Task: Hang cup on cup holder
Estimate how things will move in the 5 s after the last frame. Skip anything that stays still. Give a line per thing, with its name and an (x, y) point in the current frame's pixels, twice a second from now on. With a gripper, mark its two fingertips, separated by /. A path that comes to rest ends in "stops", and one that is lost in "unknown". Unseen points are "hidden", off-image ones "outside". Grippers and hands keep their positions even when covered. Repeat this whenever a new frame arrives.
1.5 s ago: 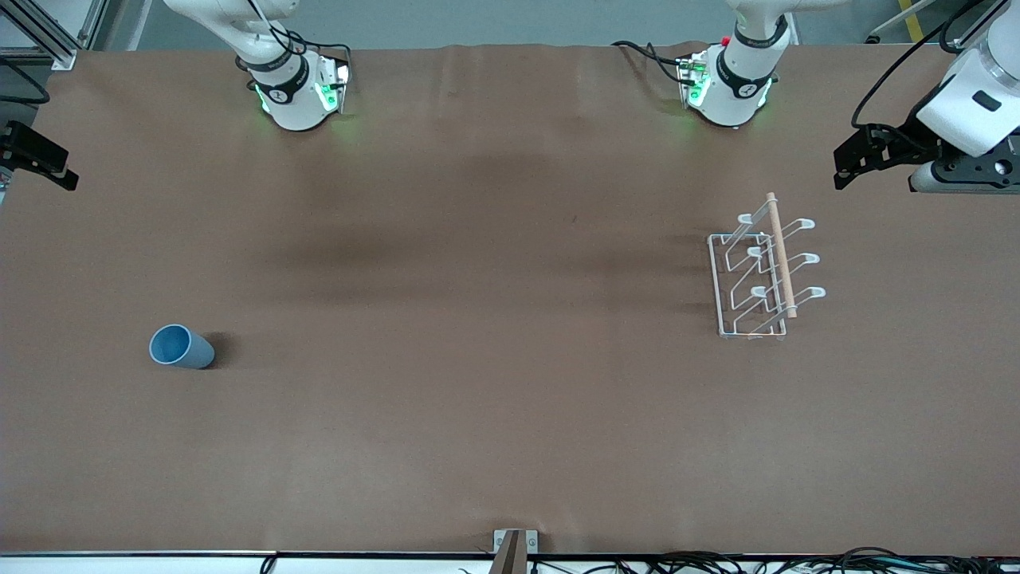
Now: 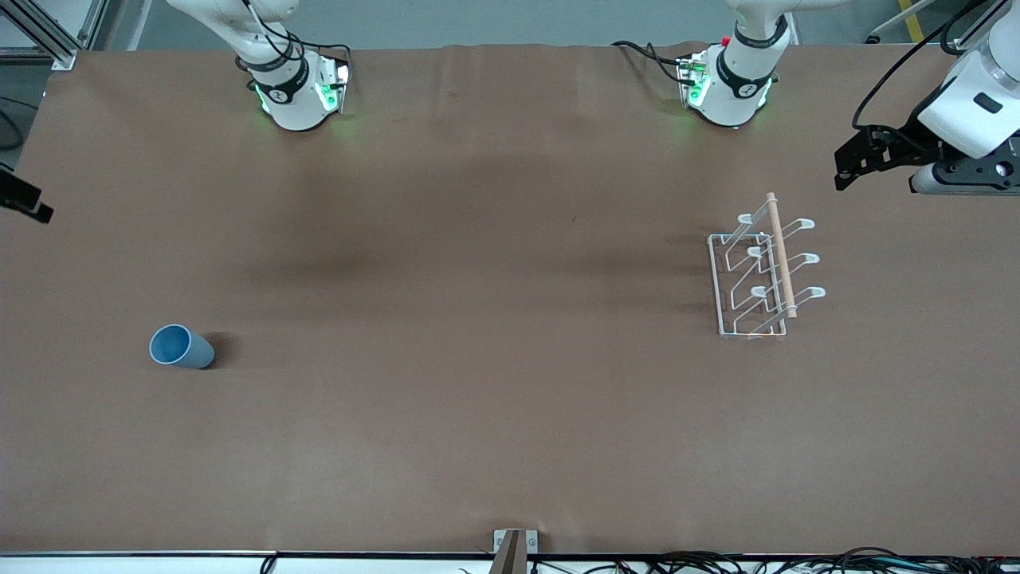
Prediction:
blue cup: (182, 346) (182, 346) (182, 346) (182, 346) (181, 348) (180, 350) (222, 333) (326, 291) (398, 248) (457, 222) (500, 219)
robot's left gripper: (840, 185)/(908, 187) (839, 186)/(908, 188) (838, 187)/(906, 189) (836, 187)/(904, 189) (835, 187)/(903, 189) (835, 187)/(902, 190) (833, 189)/(900, 191) (831, 188)/(898, 191) (818, 190)/(884, 195) (687, 153)/(753, 176) (562, 140)/(618, 177)
robot's right gripper: outside/(47, 217) (28, 300)/(81, 308) (94, 328)/(136, 335) (134, 337)/(166, 342) (155, 339)/(165, 341) (159, 342)/(161, 343) (189, 332)/(191, 332) (298, 297)/(300, 297) (376, 252)/(377, 251) (435, 222)/(436, 220) (477, 221)/(478, 220)

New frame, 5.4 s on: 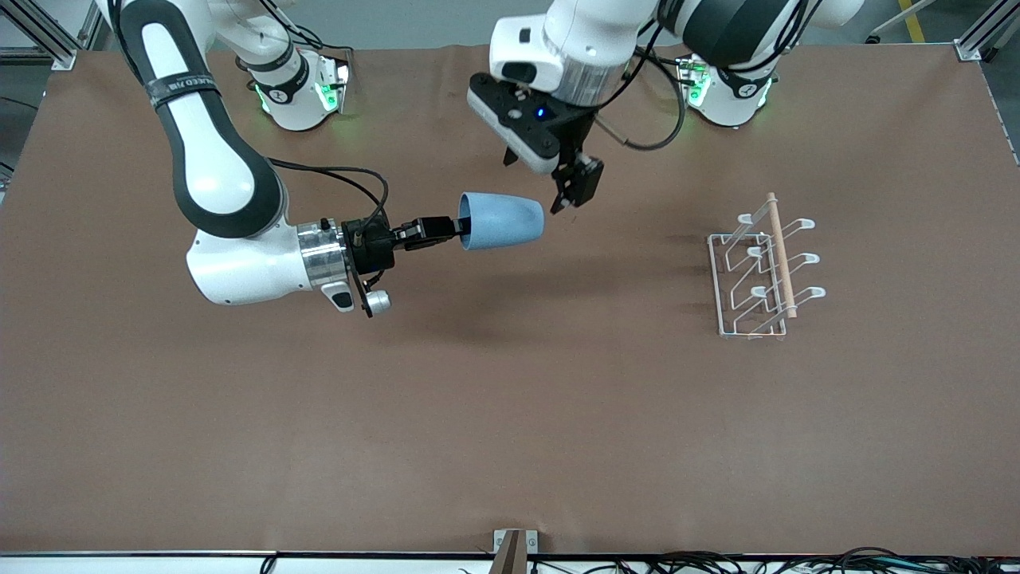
blue cup: (500, 222) (500, 222) (501, 222) (502, 222) (521, 227) (579, 244) (685, 266) (777, 284) (800, 287) stops
robot's left gripper: (510, 164)/(554, 208) (500, 189)/(533, 236) (499, 201)/(522, 247) (501, 209)/(517, 247) (507, 213)/(522, 251) (575, 227)/(594, 264) (693, 249)/(710, 287) (792, 268)/(805, 308) (816, 269)/(823, 310) (819, 265)/(825, 304) (808, 268)/(816, 305)
robot's right gripper: (477, 223)/(478, 222) (478, 223)/(479, 223) (479, 222)/(480, 221) (479, 220)/(480, 219) (480, 217)/(483, 215) (440, 243)/(451, 236) (292, 296)/(318, 292) (125, 285)/(177, 279) (12, 244)/(78, 242) outside/(67, 224) (1, 219)/(72, 219)

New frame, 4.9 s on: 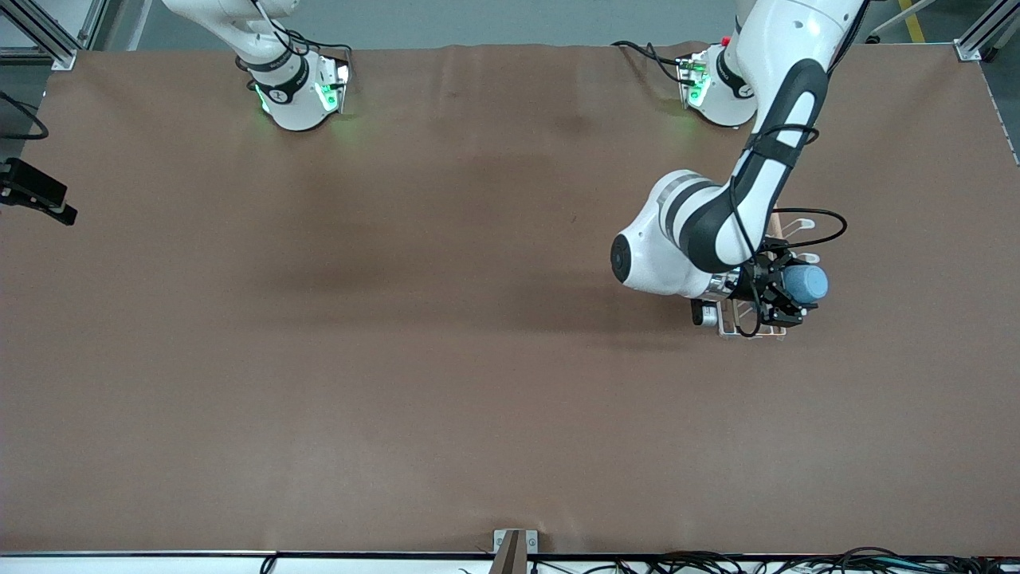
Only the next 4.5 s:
blue cup: (795, 287) (782, 289) (741, 303) stops
robot's left gripper: (809, 268)/(816, 306) (796, 271)/(804, 307) (785, 267)/(796, 312) (786, 269)/(807, 315) (808, 265)/(857, 307) (792, 240)/(864, 266) (778, 224)/(853, 233) (787, 218)/(857, 222) (838, 202)/(907, 200) (836, 186)/(903, 182)
robot's right gripper: outside/(70, 218) (8, 210)/(78, 210) (9, 210)/(80, 210) (15, 208)/(84, 207) (24, 203)/(92, 202) stops

